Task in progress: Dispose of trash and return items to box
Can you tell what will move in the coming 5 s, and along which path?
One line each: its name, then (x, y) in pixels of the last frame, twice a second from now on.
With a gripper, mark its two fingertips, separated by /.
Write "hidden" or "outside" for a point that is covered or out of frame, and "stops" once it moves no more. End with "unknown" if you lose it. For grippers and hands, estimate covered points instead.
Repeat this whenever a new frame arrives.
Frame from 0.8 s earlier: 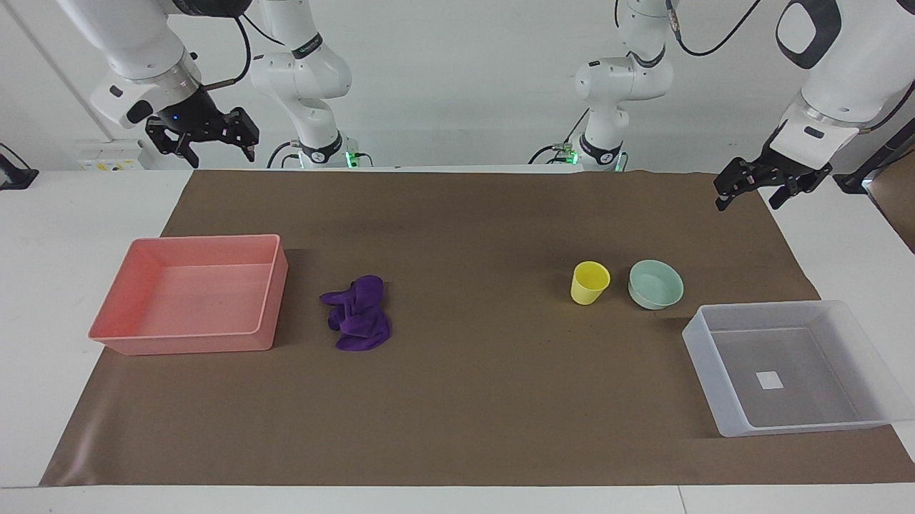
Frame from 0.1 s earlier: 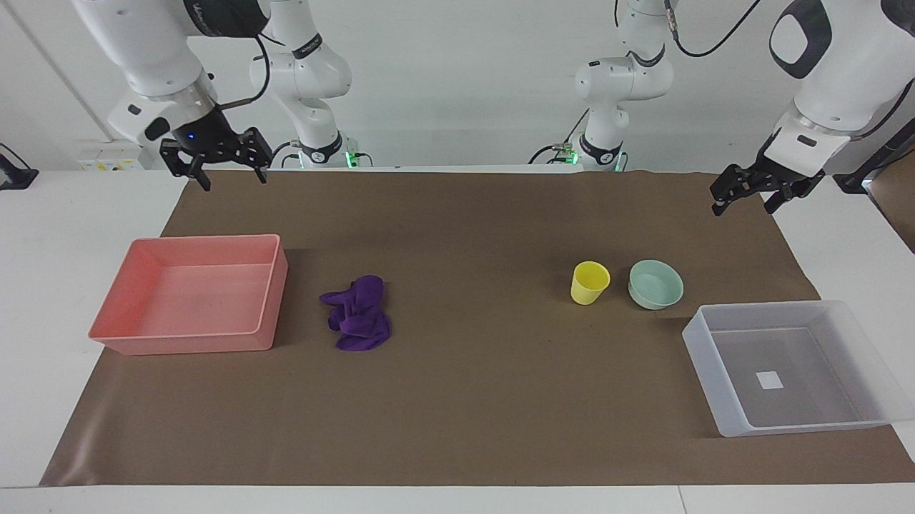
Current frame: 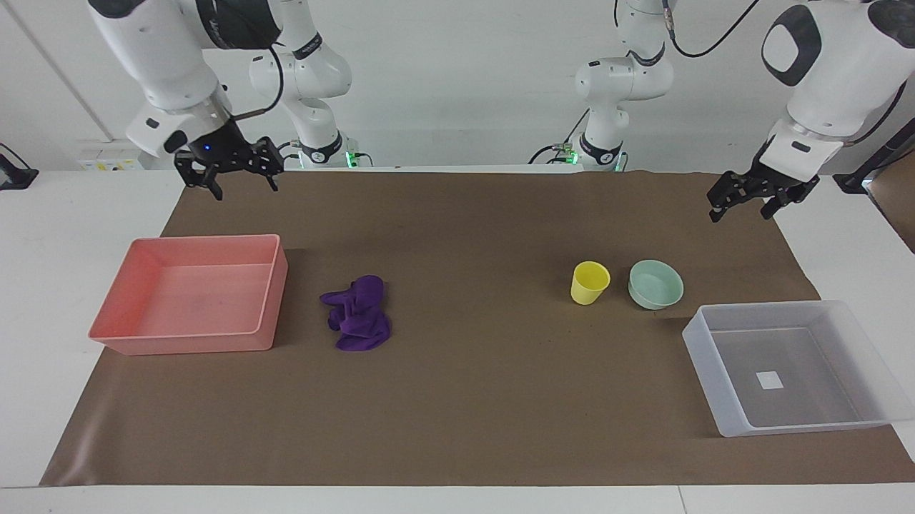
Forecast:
purple cloth: (359, 313) (359, 313) (359, 313) (357, 313) (336, 302) (270, 252) (199, 247) (217, 277) (227, 289) stops
pale green bowl: (655, 284) (655, 284) (651, 283) (658, 280) (727, 286) (754, 359) (749, 373) stops
yellow cup: (589, 283) (589, 283) (589, 283) (589, 283) (589, 283) (589, 283) (589, 283) (589, 283) (589, 283) (593, 281) (680, 286)
robot's left gripper: (716, 220)/(763, 217) (667, 262)/(705, 257) (652, 287)/(675, 283) (673, 273)/(674, 273) (746, 282)/(747, 282) (764, 356)/(765, 355) (768, 361)/(782, 352) (653, 277)/(690, 271) (596, 277)/(630, 272) (603, 279)/(608, 279) (670, 273)/(671, 273)
robot's right gripper: (224, 197)/(274, 189) (311, 291)/(354, 281) (335, 310)/(367, 302) (350, 307)/(352, 306) (332, 290)/(335, 289) (265, 231)/(268, 231) (189, 229)/(192, 229) (204, 263)/(208, 262) (193, 266)/(224, 265) (223, 250)/(270, 244) (204, 208)/(255, 203)

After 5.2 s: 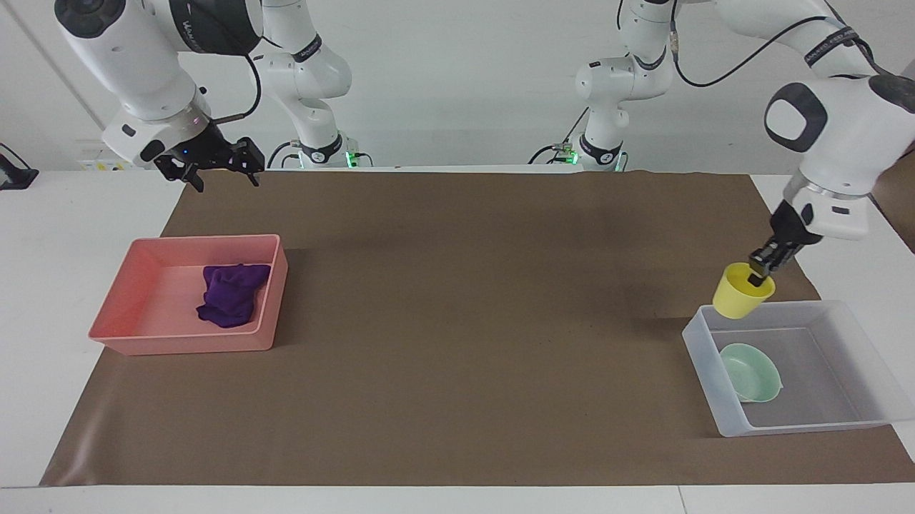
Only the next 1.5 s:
yellow cup: (742, 290) (746, 356) stops
robot's left gripper: (756, 284)/(757, 283) (759, 350)/(760, 349) (753, 346)/(770, 333) (719, 229)/(756, 216)

